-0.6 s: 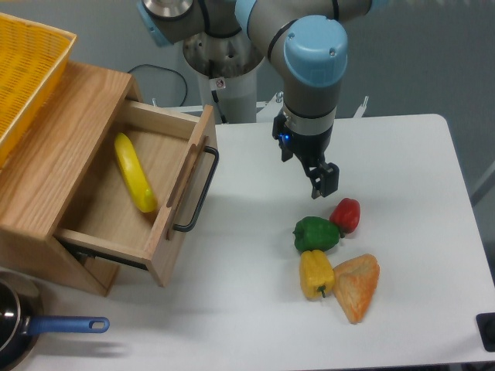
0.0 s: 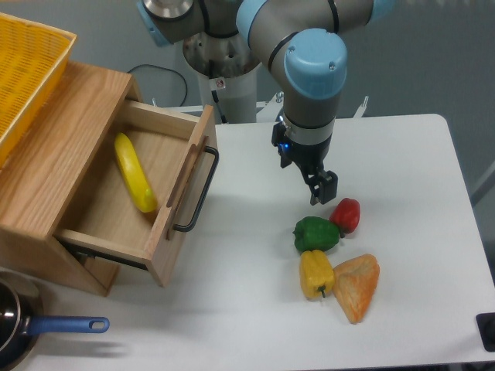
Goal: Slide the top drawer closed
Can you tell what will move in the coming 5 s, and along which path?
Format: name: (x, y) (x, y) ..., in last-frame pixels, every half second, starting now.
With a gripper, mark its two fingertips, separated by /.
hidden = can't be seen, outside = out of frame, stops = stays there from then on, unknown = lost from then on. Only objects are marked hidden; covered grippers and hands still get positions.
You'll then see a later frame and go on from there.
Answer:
wooden drawer with black handle: (141, 189) (141, 189) (141, 189) (141, 189) (141, 189) (140, 189) (139, 189) (137, 188) (132, 187) (118, 183) (105, 179)
yellow banana: (135, 172) (135, 172) (135, 172) (135, 172) (135, 172) (134, 172) (133, 172) (131, 172) (127, 171) (114, 167) (100, 164)
gripper: (315, 201)/(287, 167) (313, 202)/(283, 169) (312, 210)/(279, 180) (315, 214)/(279, 187) (300, 222)/(256, 203) (284, 219)/(240, 201) (265, 222)/(222, 202) (254, 223)/(211, 202) (248, 222)/(205, 201) (231, 221)/(188, 199) (214, 221)/(171, 198)

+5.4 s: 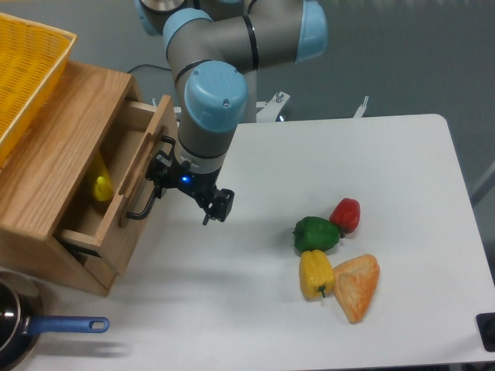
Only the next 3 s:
wooden drawer with black handle: (96, 177) (85, 174) (76, 172) (69, 169) (65, 168) stops
yellow banana: (92, 162) (81, 158) (73, 156) hidden hidden hidden hidden
gripper: (207, 220)/(165, 196) (193, 221)/(152, 195) (184, 220)/(143, 194) (175, 219)/(135, 193) (169, 218)/(129, 191) (174, 219)/(133, 192) (227, 224)/(193, 193)

